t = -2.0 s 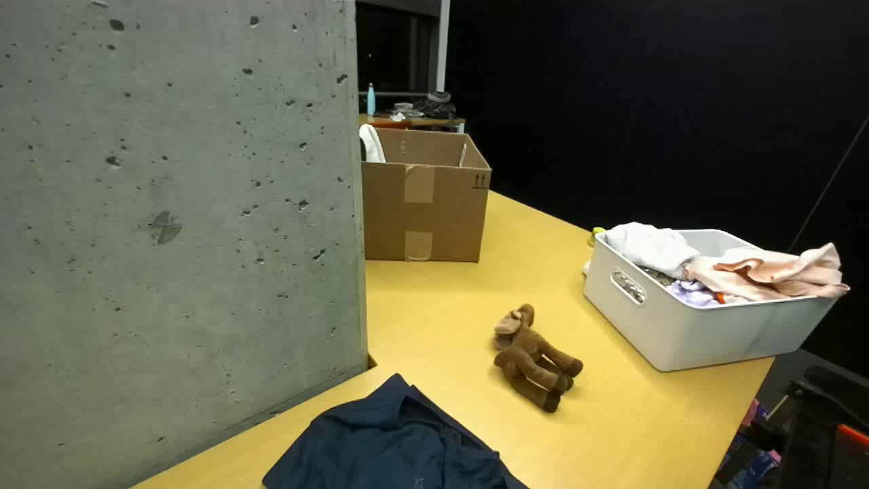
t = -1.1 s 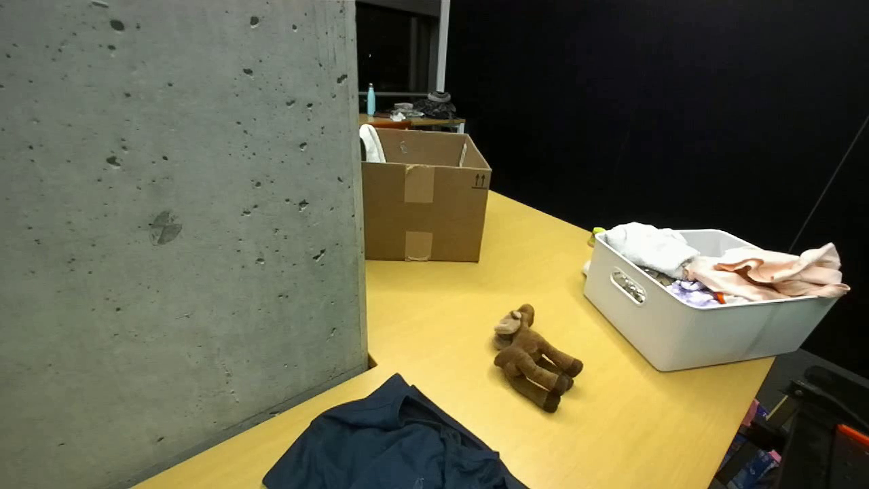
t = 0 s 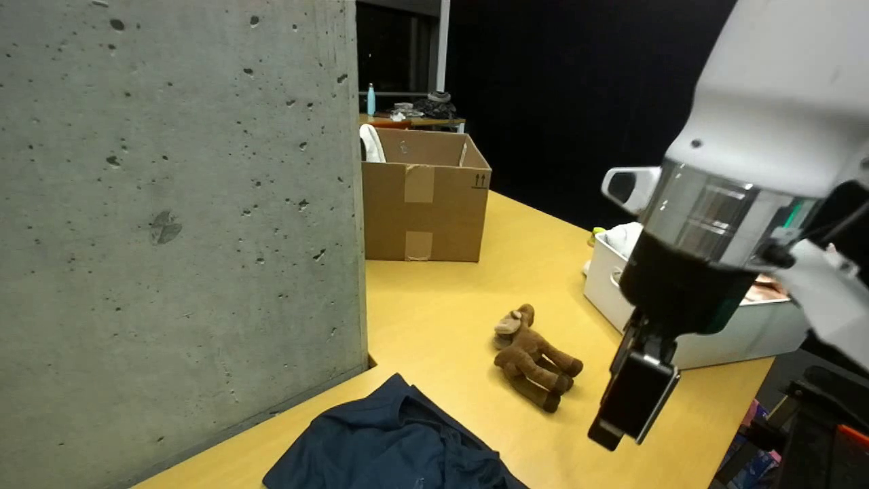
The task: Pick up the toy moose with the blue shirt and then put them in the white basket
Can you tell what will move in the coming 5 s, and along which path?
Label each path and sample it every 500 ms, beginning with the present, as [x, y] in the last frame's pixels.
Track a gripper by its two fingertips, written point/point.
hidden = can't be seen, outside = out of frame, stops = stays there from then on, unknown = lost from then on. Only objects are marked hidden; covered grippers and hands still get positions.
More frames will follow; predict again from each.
dark blue shirt: [398, 465] [398, 465] [398, 465] [398, 465] [398, 465] [415, 462] [448, 441] [488, 410] [510, 389] [482, 390] [487, 385]
gripper: [620, 374]/[603, 434] [559, 450]/outside [520, 468]/outside [520, 482]/outside outside [524, 481]/[523, 483] [542, 365]/[541, 366] [579, 284]/[578, 285] [542, 248]/[541, 249] [523, 205]/[522, 206] [597, 218]/[596, 219]

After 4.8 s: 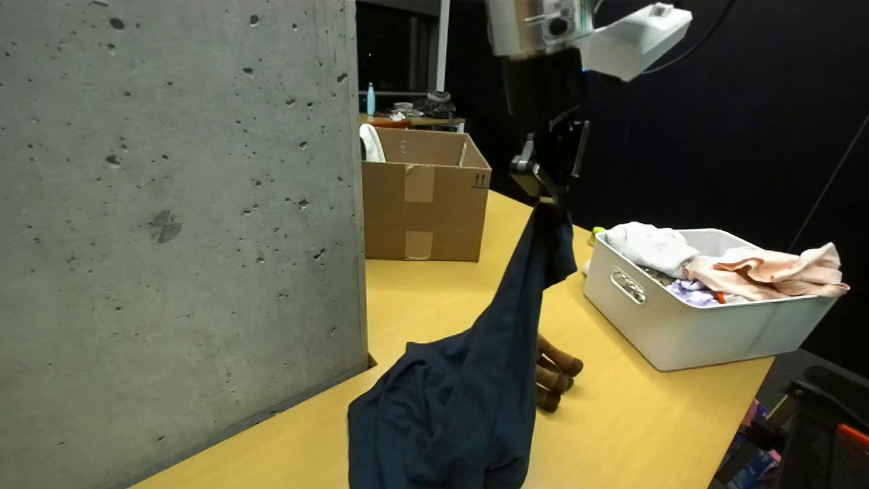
dark blue shirt: [466, 391] [519, 375] [520, 388] [519, 391] [519, 391] [519, 391] [519, 392] [518, 392] [504, 379] [489, 367] [544, 321]
gripper: [558, 215]/[557, 216] [644, 225]/[643, 226] [659, 236]/[644, 248] [633, 266]/[596, 292] [624, 310]/[579, 329] [578, 323]/[535, 339] [545, 357]/[502, 373] [536, 366]/[504, 377] [497, 369]/[487, 373] [482, 332]/[473, 335] [545, 257]/[537, 259]

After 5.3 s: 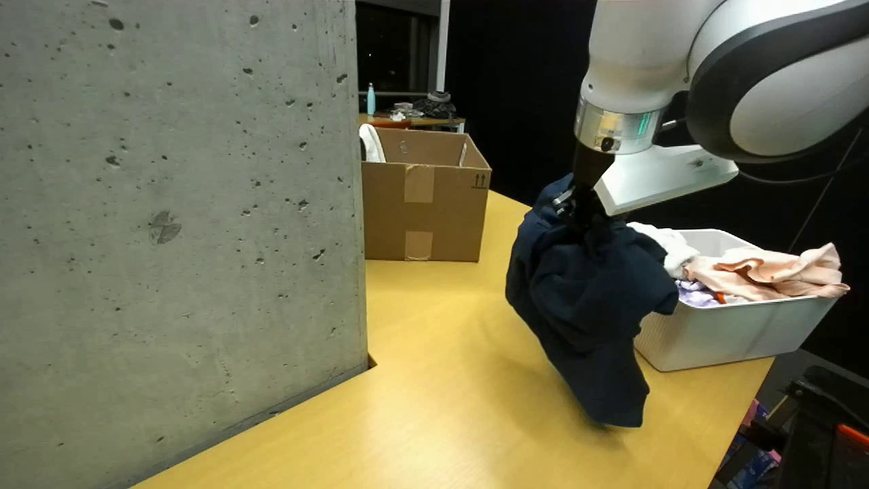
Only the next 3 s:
dark blue shirt: [592, 288] [645, 283] [694, 286] [687, 298] [676, 310] stops
gripper: [589, 233]/[580, 236] [658, 210]/[648, 214] [718, 216]/[707, 219] [717, 242]/[708, 243] [688, 286]/[680, 286] [708, 270]/[677, 269] [757, 229]/[706, 231]

